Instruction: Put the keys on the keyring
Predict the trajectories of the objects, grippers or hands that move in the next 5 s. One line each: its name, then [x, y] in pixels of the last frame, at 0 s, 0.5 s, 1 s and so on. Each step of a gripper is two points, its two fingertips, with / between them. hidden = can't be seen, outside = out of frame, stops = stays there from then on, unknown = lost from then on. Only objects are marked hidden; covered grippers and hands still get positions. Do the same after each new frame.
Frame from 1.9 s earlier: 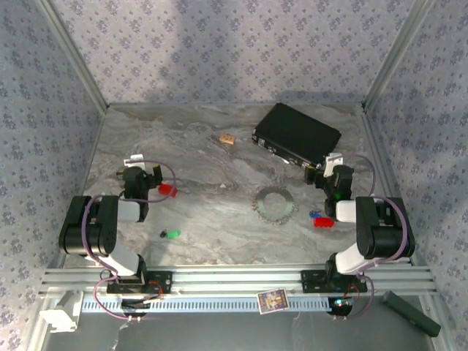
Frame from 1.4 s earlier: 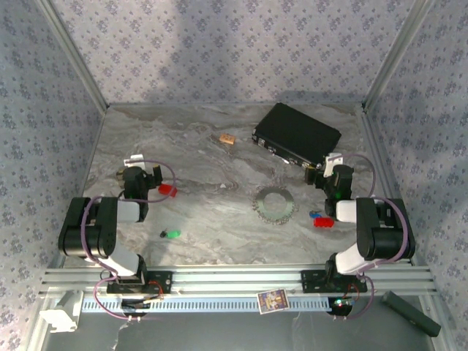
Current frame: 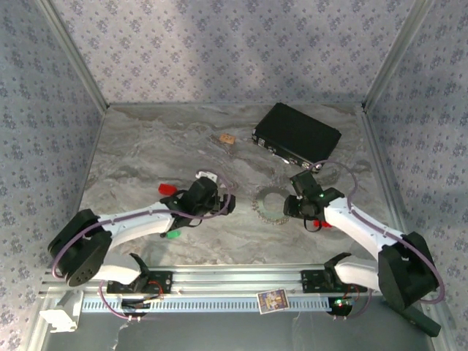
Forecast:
large metal keyring disc: [274, 204] [274, 204] [272, 204] [262, 206] [250, 210] [243, 215] [243, 215] [243, 215] [244, 215] [243, 214] [242, 211]
robot's left gripper: [208, 196]/[231, 199] [210, 196]/[233, 198] [209, 195]/[232, 196] [205, 191]/[228, 191] [197, 191]/[222, 189] [193, 190]/[218, 188] [191, 191]/[216, 188] [188, 193]/[213, 190] [187, 193]/[212, 191] [187, 193]/[212, 190] [185, 190]/[209, 189]
robot's right gripper: [289, 209]/[300, 211] [292, 214]/[297, 216] [291, 215]/[291, 215] [270, 221]/[270, 221] [246, 232]/[246, 232] [253, 213]/[263, 210] [261, 210]/[265, 208] [256, 209]/[260, 206] [261, 209]/[265, 206] [265, 208]/[265, 208] [259, 200]/[259, 199]

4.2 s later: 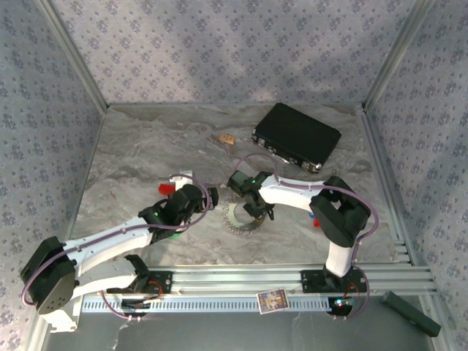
large metal keyring disc: [244, 215] [243, 214] [241, 205] [233, 205] [229, 212] [228, 214] [228, 217] [230, 208] [224, 196] [219, 205] [221, 208]
robot's left gripper: [187, 193]/[212, 190] [187, 193]/[211, 190] [183, 184]/[205, 186] [199, 181]/[209, 189] [216, 192]/[219, 198] [227, 199]/[229, 205] [229, 205]/[229, 205] [224, 197]/[224, 197] [218, 188]/[218, 188] [218, 197]/[218, 197] [220, 201]/[220, 201]
robot's right gripper: [262, 210]/[265, 207] [265, 208]/[265, 208] [252, 193]/[253, 192] [239, 193]/[239, 192] [235, 198]/[235, 198] [233, 202]/[233, 201] [230, 204]/[230, 204] [237, 197]/[240, 186] [223, 216]/[225, 210] [222, 207]/[225, 201] [222, 203]/[224, 198]

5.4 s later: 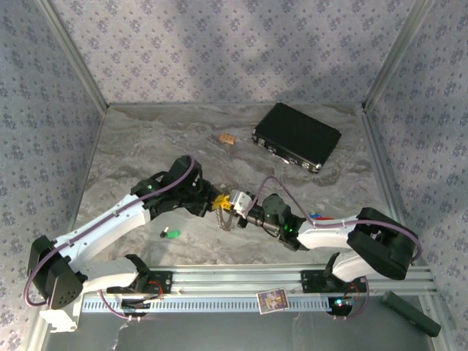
large metal keyring disc: [223, 211] [221, 209] [232, 214] [233, 217] [232, 219] [232, 220] [234, 222] stops
robot's left gripper: [220, 201]/[222, 199] [188, 181]/[199, 172] [205, 187]/[211, 200] [223, 199]/[224, 208] [227, 202]/[228, 210] [222, 203]/[224, 210] [224, 211]/[228, 221] [230, 210]/[230, 210] [228, 212]/[228, 212] [228, 213]/[228, 213] [225, 211]/[228, 219]
robot's right gripper: [222, 201]/[222, 201] [226, 203]/[226, 203] [233, 204]/[233, 204] [235, 208]/[235, 208] [235, 208]/[235, 207] [234, 209]/[234, 209] [233, 210]/[233, 209] [234, 210]/[234, 209] [238, 213]/[240, 203] [232, 215]/[233, 210] [231, 214]/[231, 213]

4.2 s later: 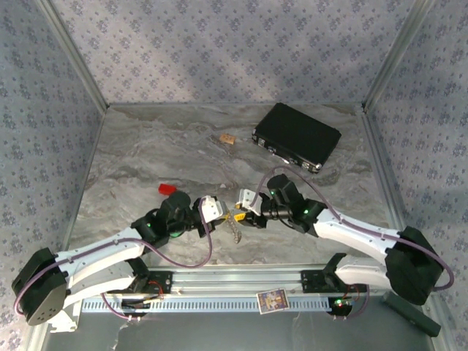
robot's right gripper: [235, 216]/[236, 208] [232, 213]/[232, 213] [230, 213]/[230, 213] [232, 215]/[232, 214] [239, 220]/[241, 211] [236, 213]/[237, 207] [235, 216]/[236, 211] [233, 214]/[233, 214] [232, 216]/[232, 216] stops

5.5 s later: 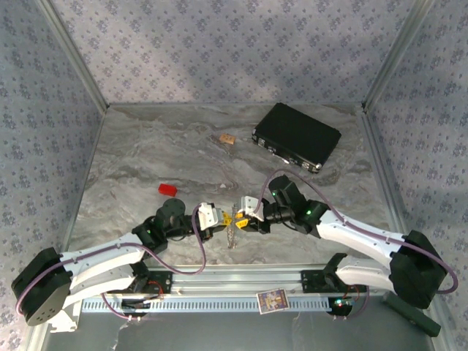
key with blue tag: hidden hidden hidden hidden hidden [317, 214] hidden hidden [303, 215] stops
robot's right gripper: [237, 224]/[237, 217] [236, 220]/[236, 218] [235, 219]/[235, 219] [235, 218]/[235, 218] [258, 195]/[265, 191] [303, 203]/[315, 207] [303, 205]/[316, 209] [298, 208]/[309, 212] [287, 208]/[299, 210] [294, 214]/[300, 214] [294, 213]/[297, 213]

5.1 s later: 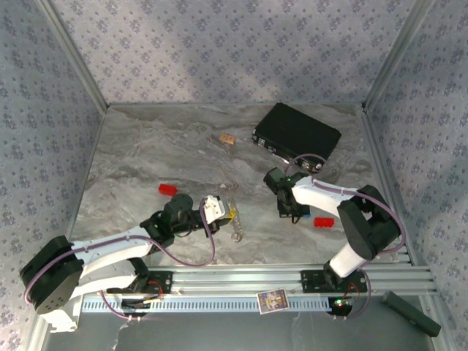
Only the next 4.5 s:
key with blue tag: [303, 215] [283, 213] [274, 217] [270, 220] [270, 220] [270, 220] [270, 220] [270, 218] [257, 208] [248, 210]
robot's right gripper: [295, 212]/[296, 212] [280, 208]/[280, 208] [269, 218]/[269, 218] [266, 219]/[270, 219] [266, 220]/[267, 220] [264, 219]/[267, 218] [264, 219]/[266, 219] [265, 218]/[265, 218] [259, 201]/[259, 201] [248, 206]/[248, 206]

